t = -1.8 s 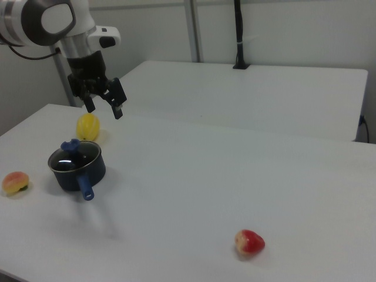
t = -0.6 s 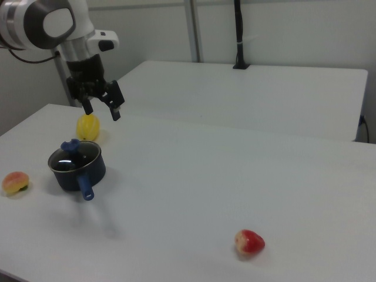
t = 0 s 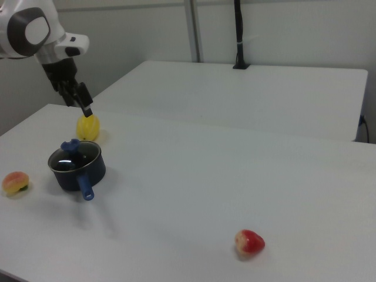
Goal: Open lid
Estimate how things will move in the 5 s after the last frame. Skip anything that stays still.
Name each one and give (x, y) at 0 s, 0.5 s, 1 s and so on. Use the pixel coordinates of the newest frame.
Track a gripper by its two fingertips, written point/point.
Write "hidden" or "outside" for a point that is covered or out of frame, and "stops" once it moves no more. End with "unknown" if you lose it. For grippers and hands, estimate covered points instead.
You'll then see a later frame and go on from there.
glass lid with blue knob: (75, 155) (75, 155) (75, 155) (75, 155) (75, 155) (74, 155) (74, 155) (75, 147) (75, 137) (76, 128) (87, 138)
robot gripper: (70, 106)/(89, 116) (68, 115)/(85, 125) (65, 125)/(81, 134) (63, 132)/(79, 141) (65, 137)/(80, 146) (65, 141)/(77, 148) (66, 145)/(73, 150) (66, 138)/(73, 142) (66, 129)/(73, 134) (66, 120)/(74, 125) (78, 129)/(89, 133)

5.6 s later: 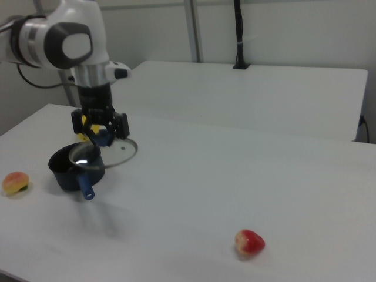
glass lid with blue knob: (103, 152) (117, 177) (131, 203) (138, 216) (140, 218) stops
robot gripper: (95, 143)/(109, 145) (109, 170)/(123, 172) (123, 196)/(137, 199) (128, 208)/(145, 211) (125, 208)/(148, 213) (123, 208)/(151, 214) (110, 170)/(136, 179) (97, 133)/(122, 143) (88, 102)/(112, 114) (94, 101)/(122, 109) (98, 100)/(128, 106)

